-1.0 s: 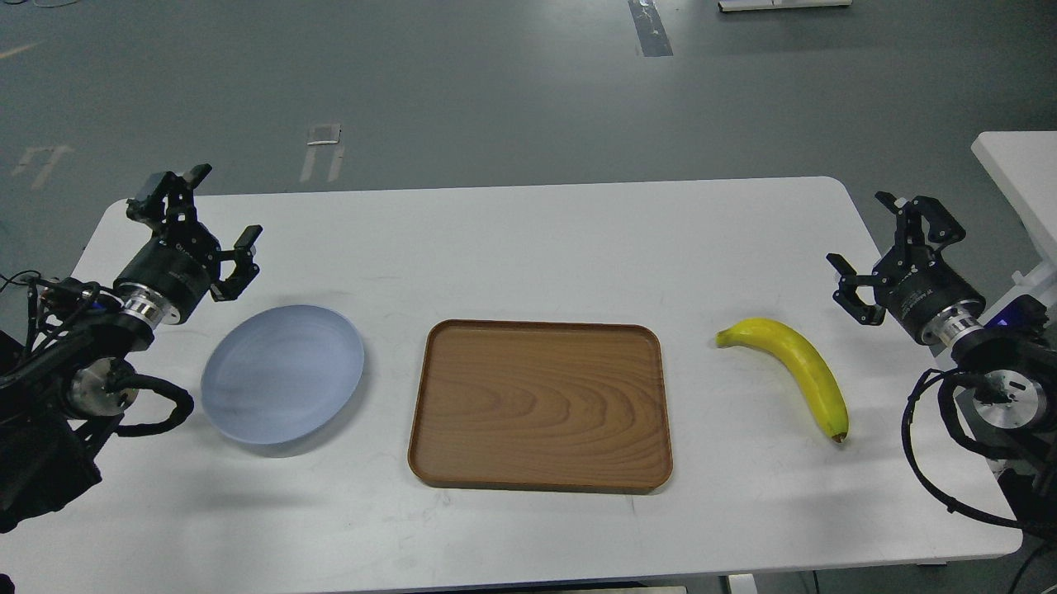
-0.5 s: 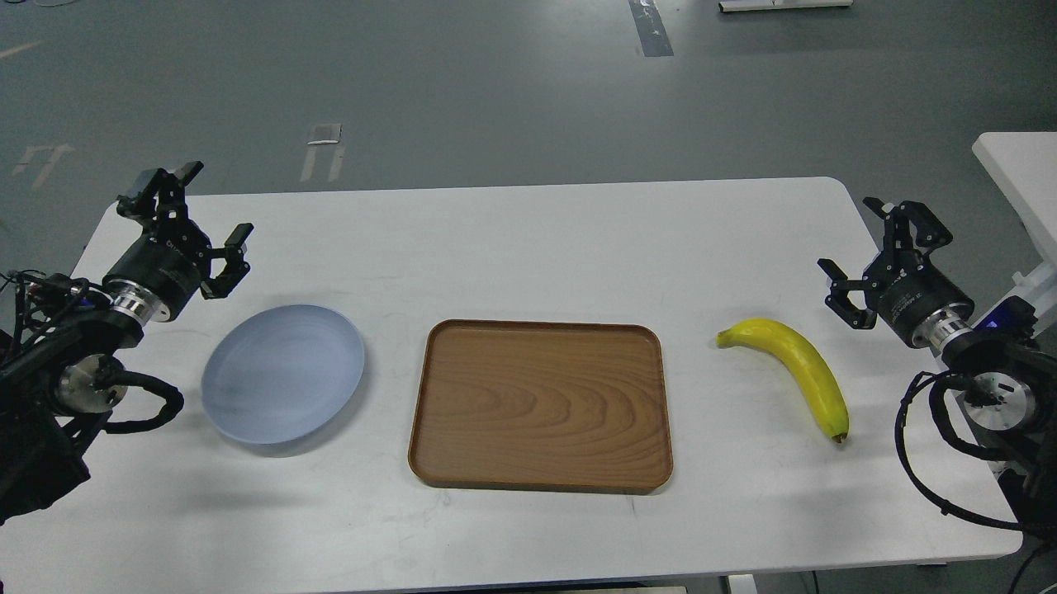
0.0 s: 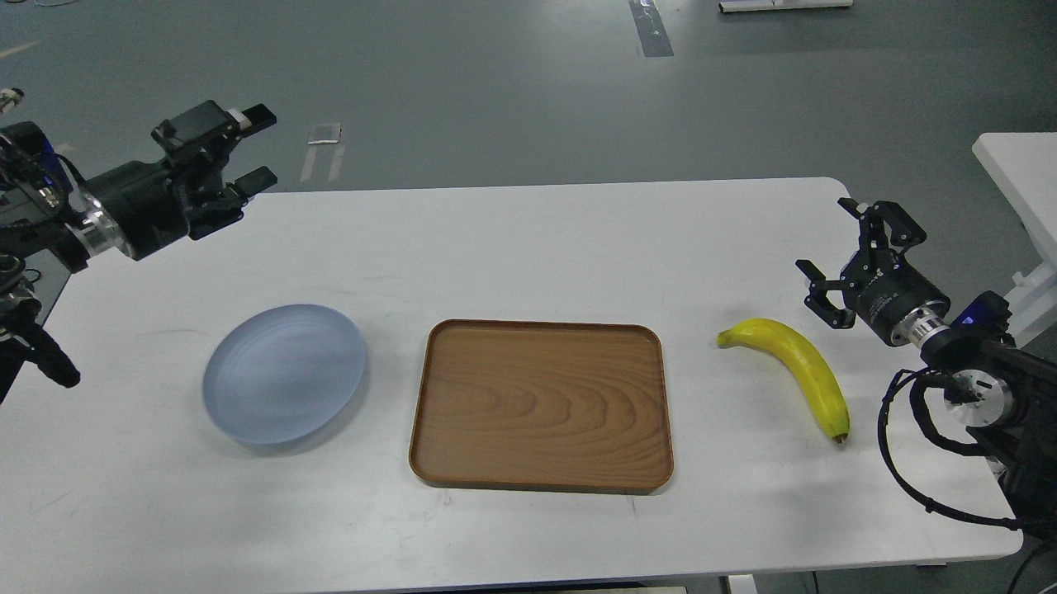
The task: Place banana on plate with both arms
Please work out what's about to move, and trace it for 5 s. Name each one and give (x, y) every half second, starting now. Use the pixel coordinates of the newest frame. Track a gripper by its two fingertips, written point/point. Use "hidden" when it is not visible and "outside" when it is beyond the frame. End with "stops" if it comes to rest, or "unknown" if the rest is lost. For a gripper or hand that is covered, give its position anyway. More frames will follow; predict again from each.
light blue plate: (284, 375) (284, 375) (284, 375) (284, 375) (278, 376) (364, 375) (467, 385) (547, 393) (556, 400) stops
robot's left gripper: (270, 111)/(273, 167) (302, 299)/(253, 278) (235, 347)/(187, 337) (220, 362)/(208, 361) (217, 356)/(217, 356) (313, 269)/(313, 269) (488, 308)/(488, 308) (514, 332)/(514, 332) (542, 349)/(500, 320) (465, 138)/(446, 185) (252, 162)/(289, 221)
robot's right gripper: (849, 199)/(807, 255) (833, 189)/(792, 246) (834, 188)/(793, 245) (834, 189)/(794, 247) (835, 190)/(794, 247) (842, 187)/(801, 245) (839, 191)/(800, 248) (843, 195)/(805, 253) (843, 196)/(805, 253) (854, 198)/(816, 256) (843, 194)/(837, 252)

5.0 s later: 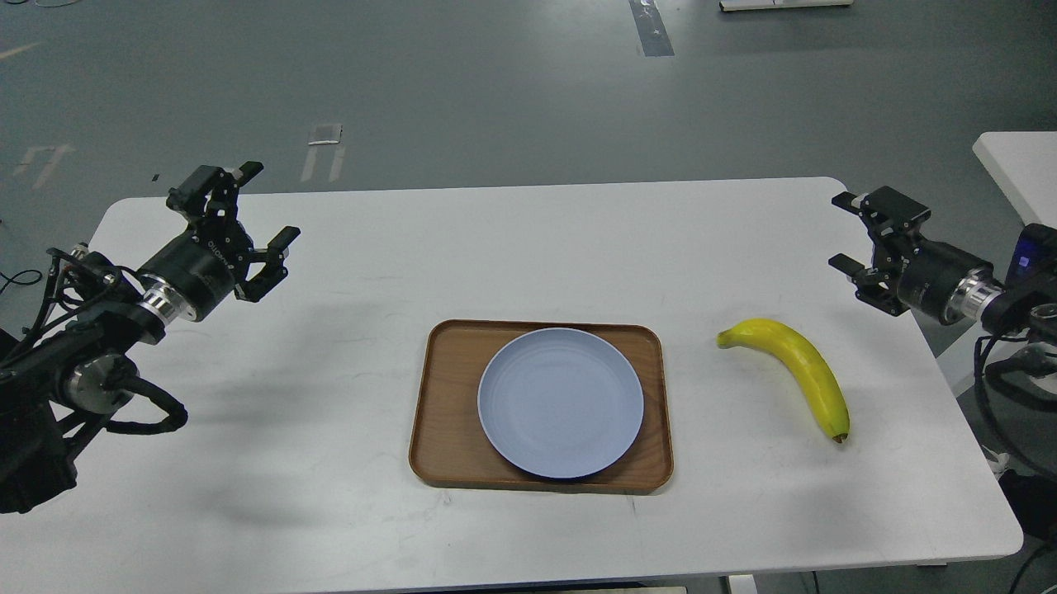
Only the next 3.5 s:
yellow banana: (798, 366) (798, 366) (798, 366) (793, 366) (695, 297) (570, 342) (570, 365) (566, 373)
robot's right gripper: (843, 194)/(837, 252) (766, 289)/(809, 300) (773, 352)/(824, 343) (788, 363)/(791, 362) (686, 271)/(689, 270) (562, 344)/(567, 340) (554, 360)/(596, 329) (603, 123)/(637, 160)

